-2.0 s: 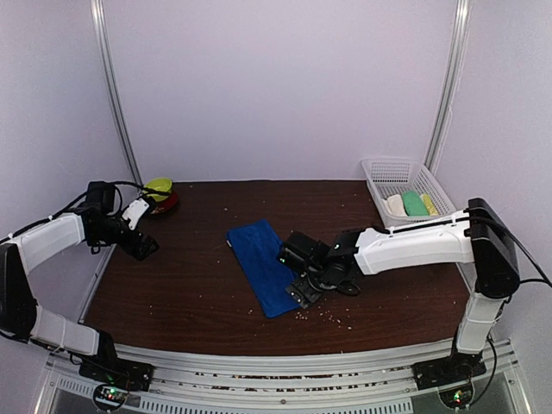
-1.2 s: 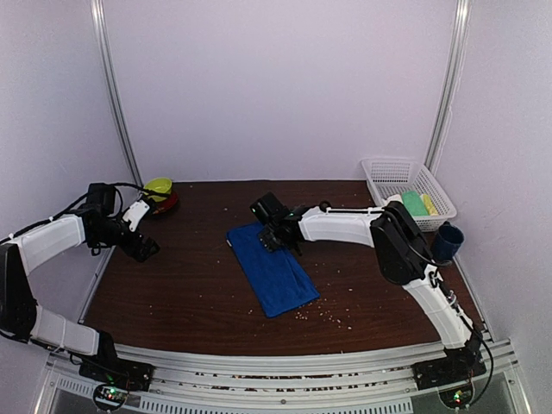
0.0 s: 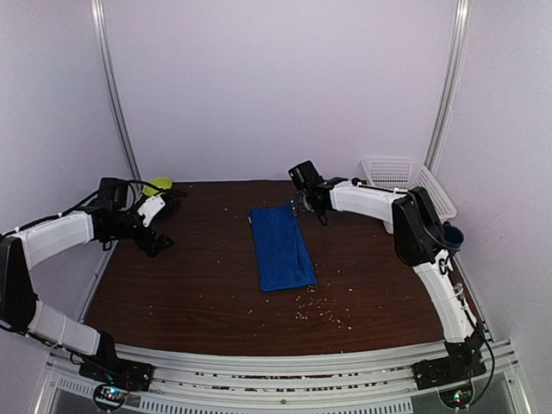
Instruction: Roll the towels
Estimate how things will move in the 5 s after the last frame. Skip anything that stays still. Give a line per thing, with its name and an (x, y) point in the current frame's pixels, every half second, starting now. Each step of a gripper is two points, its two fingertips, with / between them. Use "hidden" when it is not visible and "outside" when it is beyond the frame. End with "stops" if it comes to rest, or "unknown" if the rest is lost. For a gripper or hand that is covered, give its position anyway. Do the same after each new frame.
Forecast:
blue towel: (281, 248) (281, 248) (281, 248) (281, 248) (276, 255) (271, 262) (269, 263) (268, 264) (267, 266) stops
robot's left gripper: (157, 220)/(174, 243) (234, 250)/(233, 288) (264, 271)/(259, 303) (268, 275)/(267, 292) (262, 289)/(262, 290) (248, 298)/(248, 298) (244, 300)/(244, 301) (241, 300)/(241, 301) (236, 304)/(236, 304) stops
robot's right gripper: (301, 203)/(329, 197) (324, 201)/(356, 193) (348, 216)/(382, 209) (355, 221)/(388, 215) (336, 235)/(368, 220) (298, 301)/(310, 264) (287, 316)/(287, 286) (287, 305)/(287, 304) (279, 307)/(279, 307) (285, 310)/(285, 309) (286, 305)/(286, 305)

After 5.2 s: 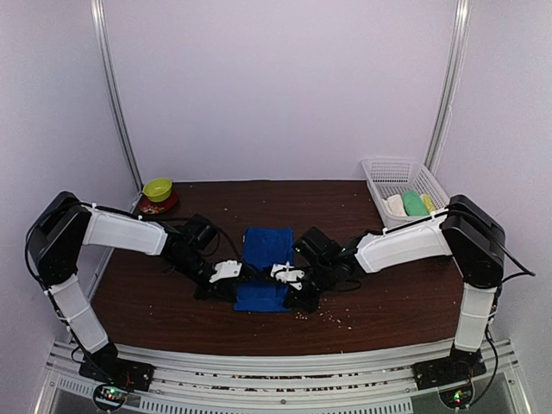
robot's left gripper: (235, 300)/(235, 300) (233, 299)/(233, 299) (222, 262)/(222, 277) (238, 271)/(236, 295) (247, 268)/(247, 289) (243, 272)/(241, 291) (247, 276)/(247, 289) stops
robot's right gripper: (285, 304)/(285, 304) (285, 300)/(285, 299) (285, 299)/(285, 299) (285, 299)/(285, 299) (284, 298)/(284, 298) (284, 298)/(284, 298) (284, 297)/(284, 297) (286, 296)/(289, 293) (299, 287)/(300, 285) (270, 293)/(270, 293) (278, 285)/(278, 285)

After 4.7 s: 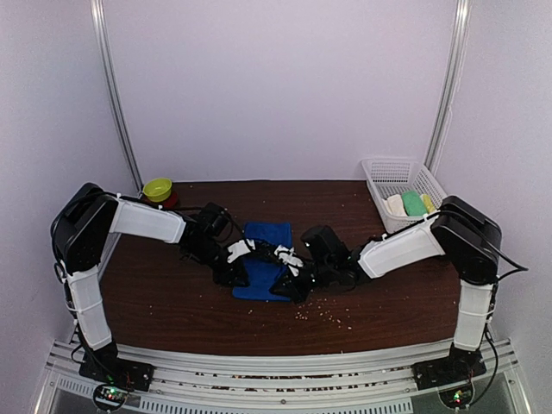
robot's left gripper: (246, 277)/(247, 285) (246, 277)/(247, 285) (238, 260)/(242, 277) (231, 266)/(230, 292) (241, 272)/(239, 299) (243, 280)/(241, 296) (242, 292)/(242, 293) (243, 296)/(243, 297) (240, 296)/(240, 297) (239, 300)/(239, 301) (238, 301)/(238, 302)
robot's right gripper: (271, 290)/(271, 290) (278, 287)/(278, 287) (277, 288)/(277, 288) (277, 288)/(277, 288) (277, 289)/(277, 289) (277, 289)/(277, 289) (282, 287)/(285, 284) (304, 290)/(320, 255) (287, 324)/(291, 288) (280, 312)/(280, 293) (275, 302)/(275, 301)

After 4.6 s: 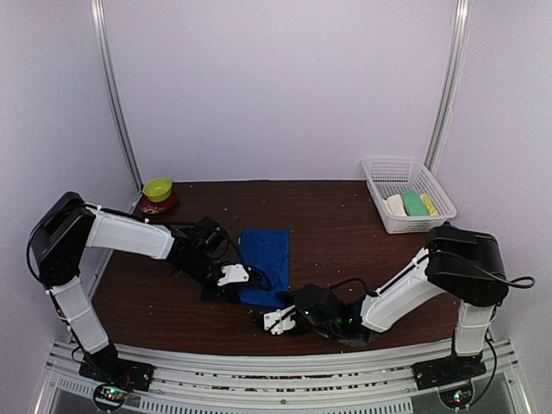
robot's left gripper: (239, 300)/(239, 301) (237, 301)/(236, 302) (233, 307)/(232, 309) (229, 307)/(228, 311) (229, 305)/(229, 307) (230, 299)/(228, 306) (218, 281)/(217, 297) (224, 279)/(221, 299) (241, 279)/(240, 289) (249, 287)/(245, 301) (247, 295)/(247, 296)
robot's right gripper: (278, 309)/(277, 294) (273, 303)/(273, 301) (276, 308)/(276, 307) stops

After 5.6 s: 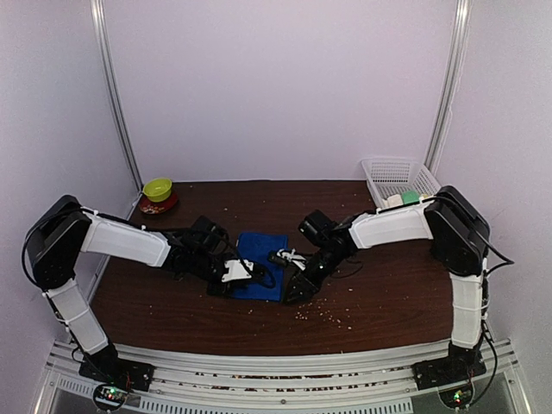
robot's left gripper: (245, 286)/(245, 286) (246, 285)/(246, 286) (247, 286)/(247, 286) (248, 286)/(247, 286) (247, 286)/(247, 287) (248, 279)/(246, 291) (226, 263)/(225, 285) (216, 268)/(215, 293) (226, 268)/(224, 296) (229, 281)/(228, 291) (231, 284)/(231, 285)
robot's right gripper: (284, 302)/(288, 296) (300, 299)/(304, 284) (288, 313)/(288, 292) (275, 307)/(272, 286) (270, 296)/(269, 286) (270, 294)/(270, 291) (270, 297)/(270, 294) (266, 296)/(267, 293) (261, 301)/(261, 299) (263, 301)/(263, 300) (264, 294)/(265, 292)

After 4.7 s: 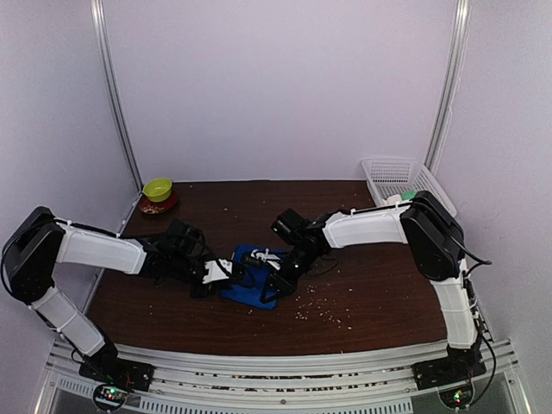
blue towel: (254, 277) (253, 270) (251, 267) (251, 265) (250, 265) (250, 265) (250, 265) (249, 264) (242, 268) (232, 275) (225, 285)
robot's left gripper: (231, 286)/(231, 287) (233, 283)/(233, 285) (234, 280)/(234, 282) (233, 279)/(233, 280) (233, 279)/(233, 280) (232, 280)/(233, 280) (232, 280)/(232, 281) (232, 281)/(232, 281) (223, 274)/(224, 286) (201, 259)/(205, 284) (190, 267)/(192, 300)
robot's right gripper: (263, 300)/(264, 298) (266, 288)/(268, 285) (267, 280)/(275, 273) (287, 280)/(297, 248) (275, 305)/(275, 268) (269, 296)/(269, 269) (266, 288)/(267, 267) (263, 282)/(263, 271) (257, 283)/(258, 277) (247, 298)/(247, 292) (239, 308)/(239, 303)

